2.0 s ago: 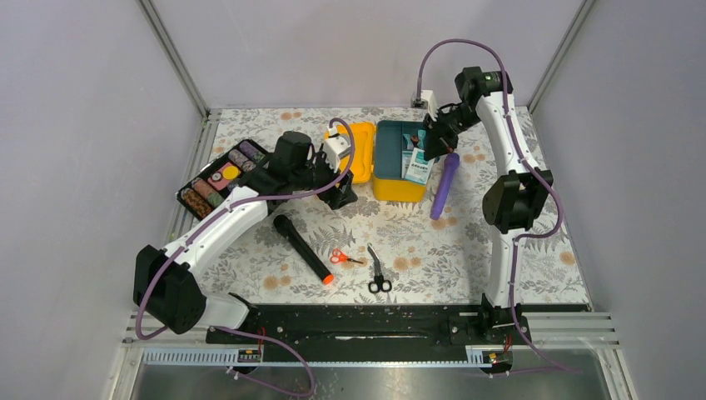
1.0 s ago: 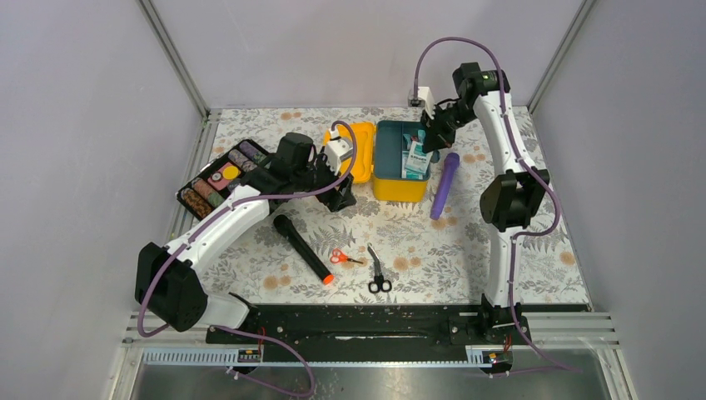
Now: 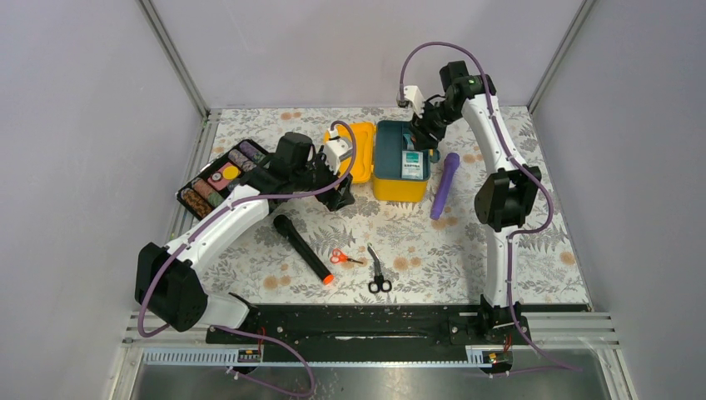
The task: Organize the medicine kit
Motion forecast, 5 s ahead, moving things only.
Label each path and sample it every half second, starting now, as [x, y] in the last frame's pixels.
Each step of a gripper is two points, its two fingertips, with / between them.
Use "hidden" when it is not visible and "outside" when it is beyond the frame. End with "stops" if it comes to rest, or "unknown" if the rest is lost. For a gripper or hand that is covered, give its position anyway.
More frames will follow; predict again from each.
black-handled scissors: [378, 273] [378, 273] [378, 273] [378, 273] [378, 273] [378, 273] [381, 273] [389, 275] [393, 272] [395, 268] [396, 266]
robot's left gripper: [340, 183]/[354, 199] [326, 173]/[348, 194] [331, 175]/[354, 197] [342, 217]/[354, 237] [376, 241]/[370, 252] [378, 256]/[372, 262] [377, 252]/[374, 255] [377, 258]/[376, 260] stops
robot's right gripper: [415, 150]/[418, 137] [413, 158]/[414, 156] [395, 190]/[416, 174] [392, 241]/[405, 231] [425, 203]/[443, 201] [432, 205]/[451, 205] [430, 216]/[447, 216] [419, 234]/[434, 235] [409, 250]/[425, 252] [407, 258]/[422, 260] [405, 248]/[418, 239]

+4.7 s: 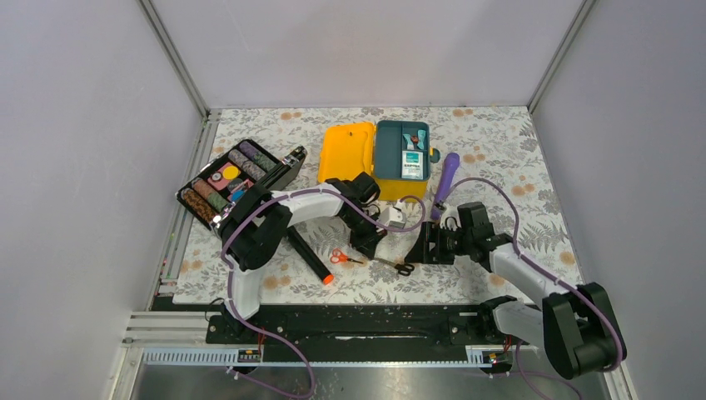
black-handled scissors: [396, 266] [396, 265] [396, 265] [396, 265] [402, 260] [403, 210] [395, 162] [393, 143] [392, 146] [388, 149] [387, 151]
robot's left gripper: [373, 257]/[373, 258] [373, 256]/[373, 258] [373, 256]/[374, 258] [374, 256]/[374, 257] [375, 228]/[379, 239] [365, 153]/[376, 176] [333, 148]/[351, 168] [325, 173]/[341, 195] stops
robot's right gripper: [405, 259]/[421, 260] [412, 257]/[418, 238] [412, 284]/[410, 262] [404, 271]/[403, 266] [412, 260]/[412, 260] [420, 225]/[420, 225] [400, 163]/[400, 163] [397, 148]/[397, 148] [396, 157]/[396, 157] [392, 156]/[392, 156] [383, 157]/[392, 162]

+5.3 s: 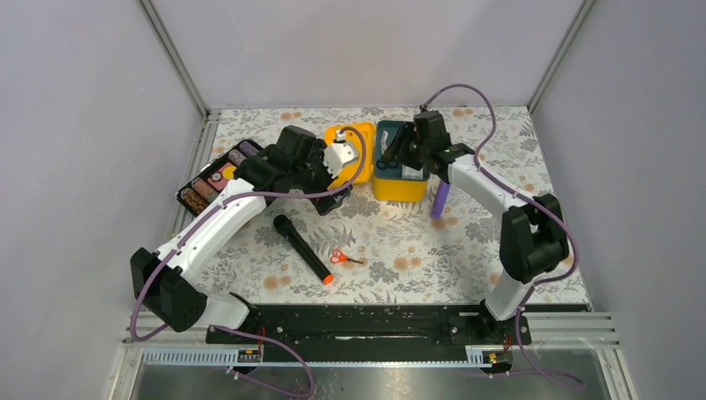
small orange scissors: [345, 257] [345, 257] [345, 257] [345, 257] [347, 261] [349, 264] [350, 267] stops
robot's left gripper: [324, 176]/[341, 204] [341, 212]/[347, 231] [337, 241]/[338, 252] [339, 245]/[339, 252] [338, 250]/[338, 250] [341, 253]/[342, 254] [343, 260]/[343, 260] [341, 265]/[342, 266] [338, 251]/[341, 253] [332, 267]/[339, 269] [335, 261]/[345, 263]
robot's right gripper: [386, 153]/[399, 158] [417, 162]/[435, 164] [421, 188]/[436, 183] [420, 192]/[434, 186] [420, 196]/[434, 192] [411, 220]/[420, 210] [390, 267]/[389, 251] [376, 285]/[371, 269] [376, 284]/[372, 268] [378, 286]/[374, 270] [367, 281]/[365, 266]

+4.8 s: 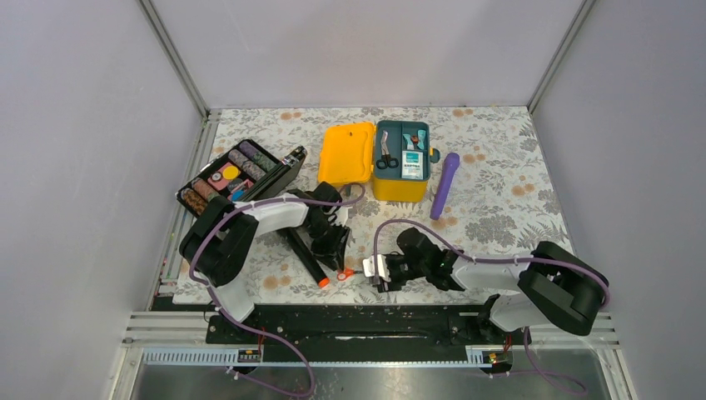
small orange scissors: [352, 272] [352, 272] [352, 272] [356, 272] [358, 271] hidden hidden hidden [373, 234] [379, 200] [388, 146]
robot's left gripper: [336, 269]/[343, 270] [332, 261]/[341, 261] [337, 273]/[343, 273] [345, 275]/[347, 275] [349, 272]/[349, 272] [351, 269]/[351, 269] [343, 264]/[351, 262] [340, 258]/[348, 256] [339, 255]/[347, 254] [342, 218]/[349, 219] [335, 202]/[342, 206]
robot's right gripper: [373, 285]/[370, 270] [359, 275]/[359, 261] [360, 279]/[360, 271] [360, 276]/[361, 271] [360, 281]/[361, 264] [352, 277]/[353, 263] [355, 273]/[356, 268] [363, 259]/[363, 259] [361, 242]/[361, 242] [371, 201]/[371, 201] [383, 135]/[383, 135]

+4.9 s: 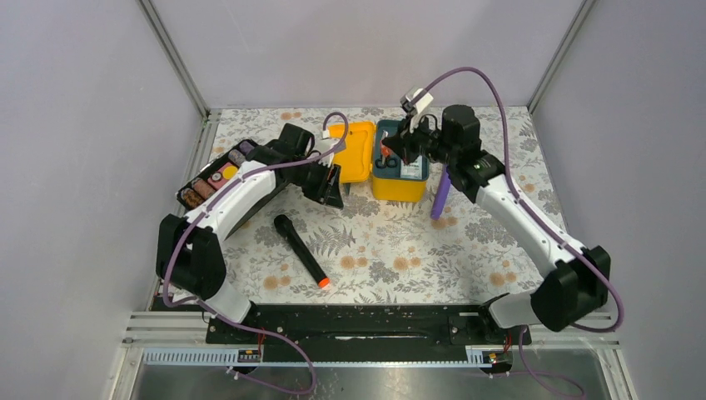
black-handled scissors: [386, 152] [386, 152] [386, 152] [386, 152] [386, 152] [385, 152] [386, 167] [395, 190] [403, 204] [405, 208] [407, 209]
small orange scissors: [387, 149] [392, 122] [386, 149] [386, 149] [386, 149] [385, 148] [383, 164] [392, 186] [400, 199] [402, 204] [404, 205]
yellow medicine box with hinged lid: [376, 160] [376, 160] [376, 160] [376, 160] [375, 160] [374, 159] [375, 174] [384, 196] [392, 209] [393, 212] [396, 213]
robot's left gripper: [336, 202]/[343, 206] [332, 200]/[338, 206] [330, 201]/[337, 207] [328, 168]/[349, 181] [334, 147]/[354, 166] [328, 160]/[350, 177] [331, 164]/[354, 178] [330, 181]/[355, 196] [324, 210]/[349, 225] [332, 214]/[355, 228] [339, 223]/[355, 240]
robot's right gripper: [383, 140]/[383, 140] [383, 117]/[383, 117] [386, 152]/[391, 143] [393, 168]/[397, 151] [401, 185]/[400, 168] [400, 181]/[400, 174] [403, 196]/[403, 196] [415, 226]/[415, 226] [423, 240]/[423, 240] [425, 243]/[425, 243] [428, 245]/[428, 245]

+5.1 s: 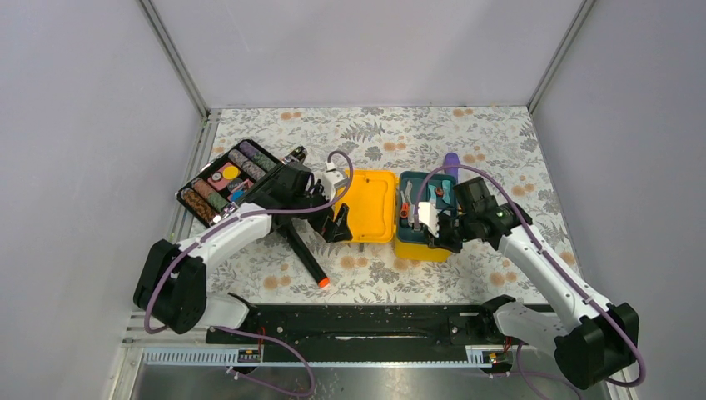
black-handled scissors: [408, 210] [411, 207] [399, 198] [401, 199] hidden hidden hidden hidden hidden hidden hidden
yellow medicine box with hinged lid: [397, 213] [401, 206] [402, 194] [411, 194] [415, 206] stops
robot's left gripper: [338, 219]/[353, 237] [343, 193]/[357, 215] [363, 193]/[372, 215] [386, 185]/[393, 210] [405, 182]/[415, 206] [421, 186]/[430, 198] [427, 192]/[431, 198] stops
robot's right gripper: [429, 245]/[429, 245] [428, 244]/[428, 244] [410, 236]/[411, 229] [440, 231]/[451, 212] [459, 203]/[470, 208] [455, 195]/[462, 205] [452, 195]/[454, 205] [443, 188]/[442, 198] [442, 191]/[441, 199] [441, 203]/[444, 211] [441, 209]/[444, 215]

